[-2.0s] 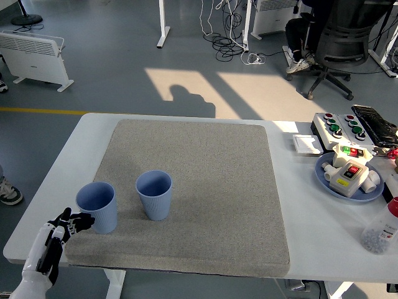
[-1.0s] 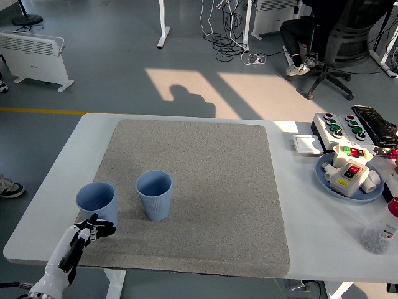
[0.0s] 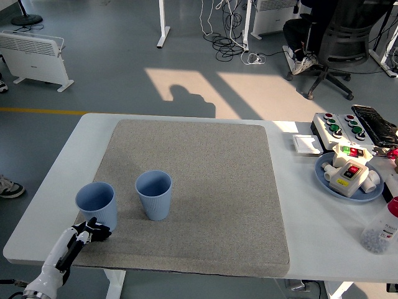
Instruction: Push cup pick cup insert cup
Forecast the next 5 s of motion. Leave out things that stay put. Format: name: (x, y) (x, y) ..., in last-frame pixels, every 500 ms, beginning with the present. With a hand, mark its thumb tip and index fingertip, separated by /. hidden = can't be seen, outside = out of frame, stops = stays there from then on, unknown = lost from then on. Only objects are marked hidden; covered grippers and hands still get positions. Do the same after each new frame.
blue plastic cup: (98, 207) (99, 202) (102, 192) (104, 188) (106, 183) (106, 178) (107, 176) (107, 172) (109, 166) (110, 162) (110, 160)
white and black robot hand: (94, 219)/(109, 229) (95, 212)/(109, 222) (95, 201)/(110, 211) (100, 195)/(114, 205) (103, 187)/(119, 196) (104, 182)/(119, 192) (104, 181)/(119, 190) (104, 174)/(119, 184) (110, 166)/(124, 175) (112, 160)/(126, 169) (112, 156)/(125, 166)

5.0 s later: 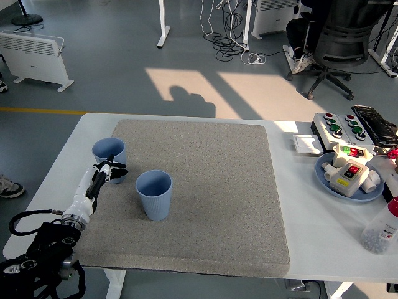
blue plastic cup: (154, 194) (154, 194) (154, 194) (154, 194) (154, 194) (154, 194) (154, 194) (147, 179) (129, 143) (102, 130) (99, 130)
white and black robot hand: (112, 156)/(125, 166) (90, 156)/(105, 166) (81, 129)/(94, 140) (150, 171)/(151, 131) (162, 207)/(177, 163) (158, 209)/(178, 163) (149, 207)/(173, 173) (142, 193)/(165, 158) (126, 157)/(146, 119) (101, 143)/(116, 106) (99, 143)/(113, 107)

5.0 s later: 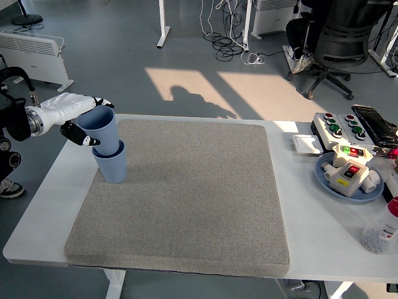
blue plastic cup: (99, 130) (101, 138) (109, 154) stops
white and black robot hand: (99, 143)/(113, 107) (101, 148)/(113, 111) (105, 149)/(112, 103) (97, 141)/(103, 102) (58, 111)/(65, 107) (14, 139)/(25, 140) (0, 162)/(3, 157) (0, 159)/(4, 153) (0, 161)/(4, 156) (0, 161)/(2, 155) (0, 162)/(0, 156)

